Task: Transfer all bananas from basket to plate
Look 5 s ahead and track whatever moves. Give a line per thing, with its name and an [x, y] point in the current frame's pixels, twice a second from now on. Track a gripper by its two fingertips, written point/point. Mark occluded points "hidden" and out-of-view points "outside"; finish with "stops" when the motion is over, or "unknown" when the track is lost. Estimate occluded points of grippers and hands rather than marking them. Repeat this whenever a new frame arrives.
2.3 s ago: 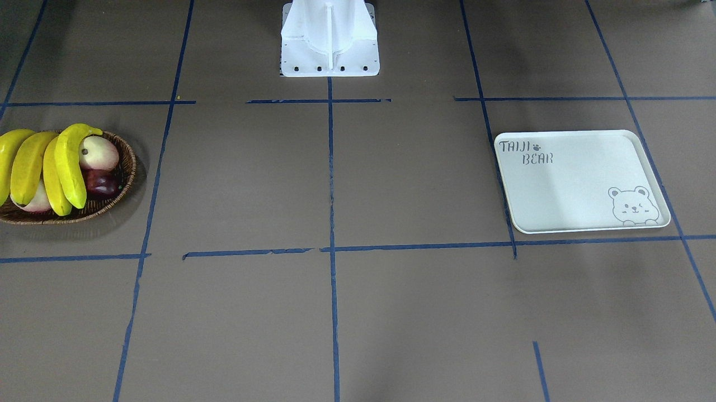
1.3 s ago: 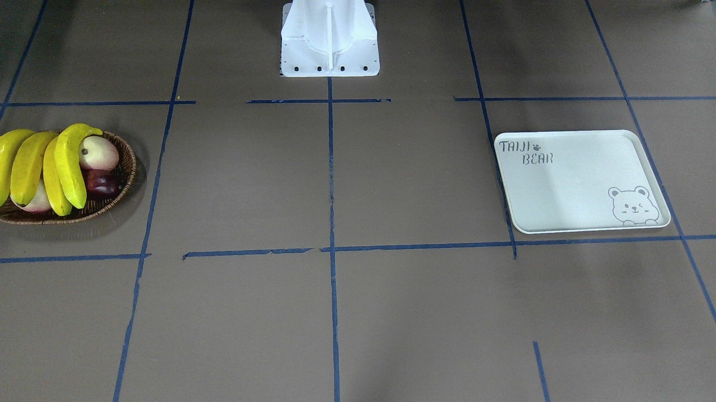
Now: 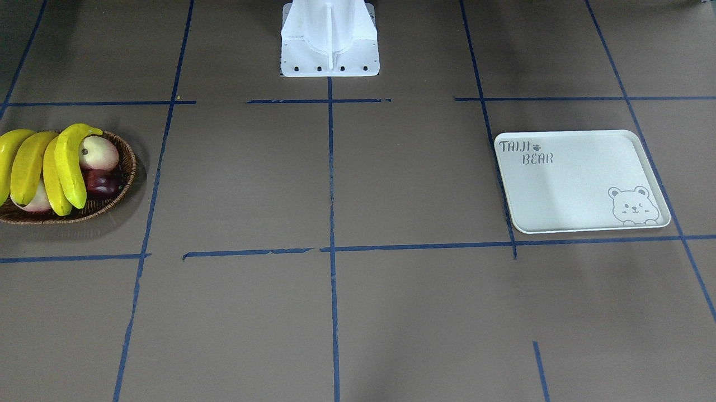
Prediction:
yellow banana: [70, 164] [70, 164] [70, 164] [70, 164] [70, 164] [70, 164] [71, 163] [73, 153] [76, 143] [133, 140] [232, 142]
robot's left gripper: outside outside outside outside outside outside outside outside outside outside [622, 201]/[593, 203]
robot's right gripper: outside outside outside [48, 138]/[9, 147] [81, 133]/[43, 142] [88, 133]/[55, 139] [89, 134]/[58, 140] [82, 135]/[68, 138] [76, 115]/[62, 119] [147, 131]/[134, 137] [280, 137]/[267, 143]

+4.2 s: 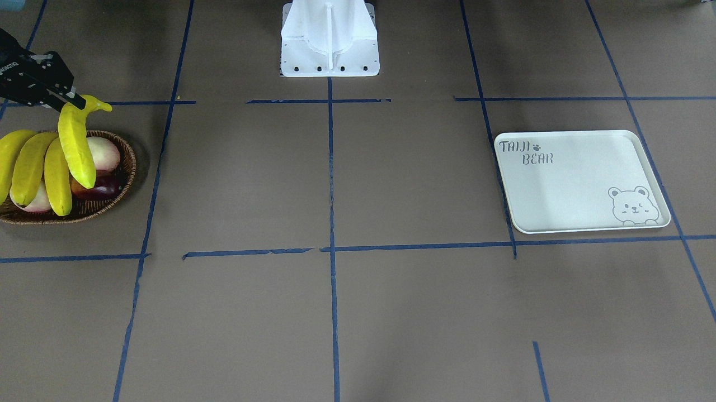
yellow banana: [77, 138] [176, 141] [275, 143] [332, 141] [339, 135] [339, 135] [339, 135] [341, 136] [390, 149] [507, 181] [606, 176]
robot's left gripper: outside [706, 184]/[670, 186] [571, 201]/[547, 203] [452, 177]/[436, 181] [375, 157]/[357, 160] [347, 146]/[327, 147] [339, 146]/[326, 145] [337, 147]/[328, 146] [365, 162]/[357, 162] [507, 197]/[500, 198] [612, 191]/[602, 191]
robot's right gripper: [84, 107]/[72, 113] [215, 146]/[202, 151] [312, 124]/[299, 131] [339, 106]/[327, 114] [342, 102]/[330, 111] [343, 101]/[331, 110] [342, 102]/[330, 110] [347, 96]/[325, 111] [349, 88]/[315, 111] [327, 107]/[292, 126] [270, 142]/[229, 153]

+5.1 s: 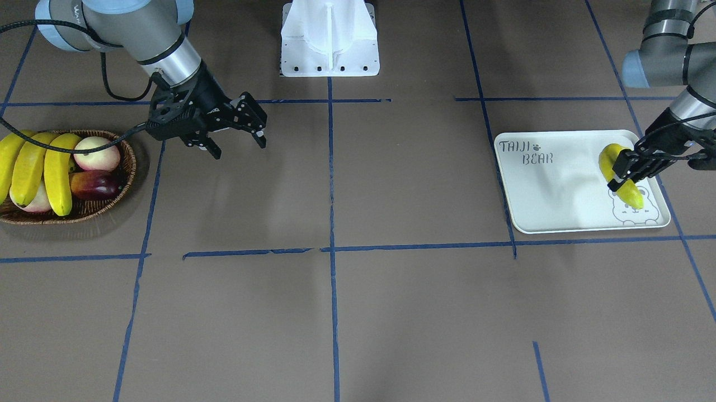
yellow banana: [29, 166] [29, 166] [29, 166] [29, 166] [29, 166] [29, 166] [29, 166] [29, 166] [29, 166] [25, 155] [21, 142]
robot's left gripper: [620, 189]/[610, 189] [641, 184]/[630, 185] [651, 180]/[620, 182] [646, 182]/[616, 185] [643, 182]/[613, 185] [634, 182]/[604, 183] [630, 184]/[600, 185] stops
robot's right gripper: [264, 146]/[223, 156] [235, 156]/[192, 165] [197, 164]/[153, 173] [116, 164]/[70, 176] [54, 146]/[4, 154] [42, 146]/outside [42, 149]/[12, 153] [49, 149]/[20, 152] [52, 149]/[24, 153] [49, 150]/[30, 153] [43, 136]/[23, 139]

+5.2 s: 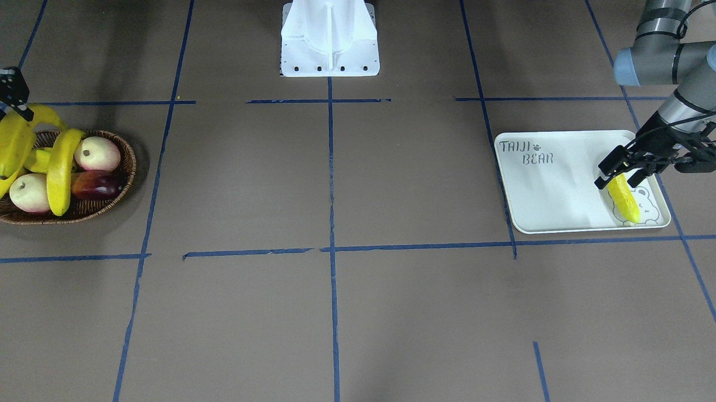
yellow banana: [19, 136] [87, 136] [155, 135] [220, 129] [284, 120] [335, 113] [337, 113] [339, 113] [392, 123] [447, 133] [502, 144]
robot's left gripper: [628, 186]/[598, 187] [627, 185]/[597, 187] [614, 192]/[587, 194] [544, 197]/[528, 200] [416, 153]/[398, 150] [364, 130]/[339, 117] [342, 125]/[316, 109] [329, 123]/[320, 118] [334, 129]/[324, 123] [374, 160]/[364, 159] [491, 165]/[480, 167]
robot's right gripper: [33, 120]/[13, 124] [24, 98]/[6, 105] [144, 110]/[126, 119] [276, 102]/[259, 112] [335, 90]/[320, 101] [345, 89]/[331, 100] [348, 86]/[333, 97] [347, 85]/[332, 97] [354, 69]/[321, 96] [332, 62]/[298, 89] [266, 90]/[228, 107]

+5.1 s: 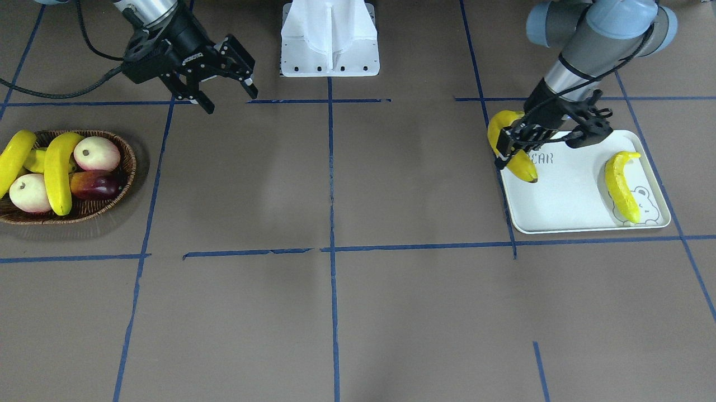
yellow banana: [509, 145] [574, 158] [600, 172] [599, 184] stops
robot's left gripper: [505, 165]/[494, 167] [579, 171]/[567, 174] [611, 184]/[599, 187] [620, 176]/[586, 184] [614, 161]/[578, 169] [607, 159]/[570, 168] [604, 162]/[567, 171] [602, 164]/[565, 173] stops
robot's right gripper: [257, 95]/[217, 110] [169, 124]/[123, 134] [116, 130]/[67, 139] [91, 135]/[42, 142] [62, 136]/[12, 142] [37, 142]/outside [33, 144]/outside [40, 147]/outside [38, 149]/outside [25, 149]/[1, 151] outside

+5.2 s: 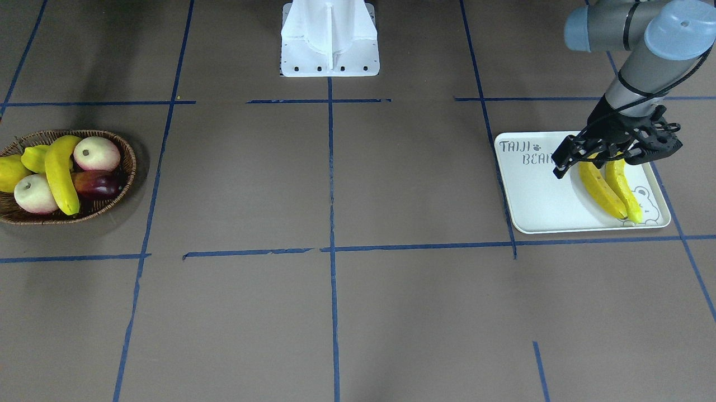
yellow banana: hidden [76, 159] [169, 143] [276, 126] [320, 118] [325, 115] [330, 113] [336, 114] [343, 119] [432, 151] [491, 172]
robot's left gripper: [594, 166]/[558, 175] [554, 169]/[521, 178] [473, 152]/[446, 156] [415, 136]/[388, 132] [375, 135]/[345, 131] [352, 137]/[320, 133] [339, 130]/[313, 126] [330, 129]/[317, 127] [336, 135]/[324, 133] [423, 178]/[412, 180] [537, 188]/[526, 190]
robot's right gripper: [0, 124]/outside [88, 123]/[67, 132] [218, 118]/[202, 129] [319, 90]/[305, 105] [342, 76]/[329, 91] [348, 74]/[335, 89] [348, 74]/[335, 90] [349, 73]/[335, 90] [352, 60]/[324, 93] [306, 84]/[272, 108] [232, 130]/[190, 142]

